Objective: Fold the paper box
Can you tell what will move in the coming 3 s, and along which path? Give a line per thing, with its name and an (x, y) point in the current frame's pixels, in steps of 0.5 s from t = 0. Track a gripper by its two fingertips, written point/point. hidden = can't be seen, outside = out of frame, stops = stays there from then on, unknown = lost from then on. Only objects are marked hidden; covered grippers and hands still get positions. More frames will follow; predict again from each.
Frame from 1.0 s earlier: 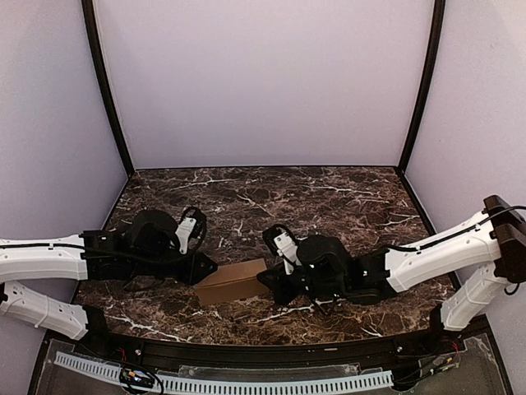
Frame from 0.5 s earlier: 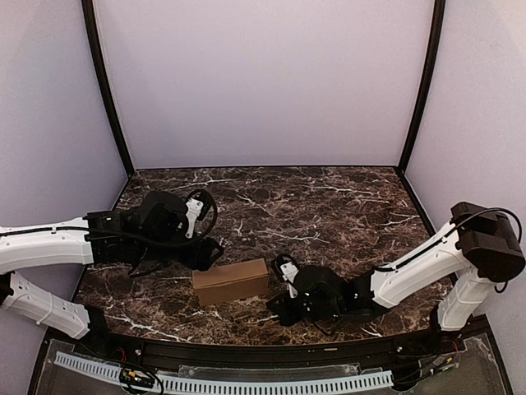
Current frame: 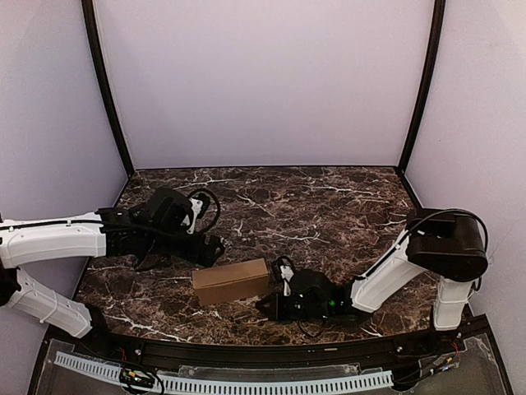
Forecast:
robot's left gripper: (193, 240)/(223, 250) (200, 255)/(221, 261) (212, 262)/(227, 265) (216, 262)/(230, 265) (200, 249)/(222, 254) (177, 225)/(208, 235) (143, 201)/(177, 210)
robot's right gripper: (257, 304)/(257, 304) (255, 295)/(255, 295) (247, 276)/(247, 276) (256, 272)/(256, 272) (275, 267)/(277, 267) (291, 236)/(323, 227) (344, 209)/(380, 204)

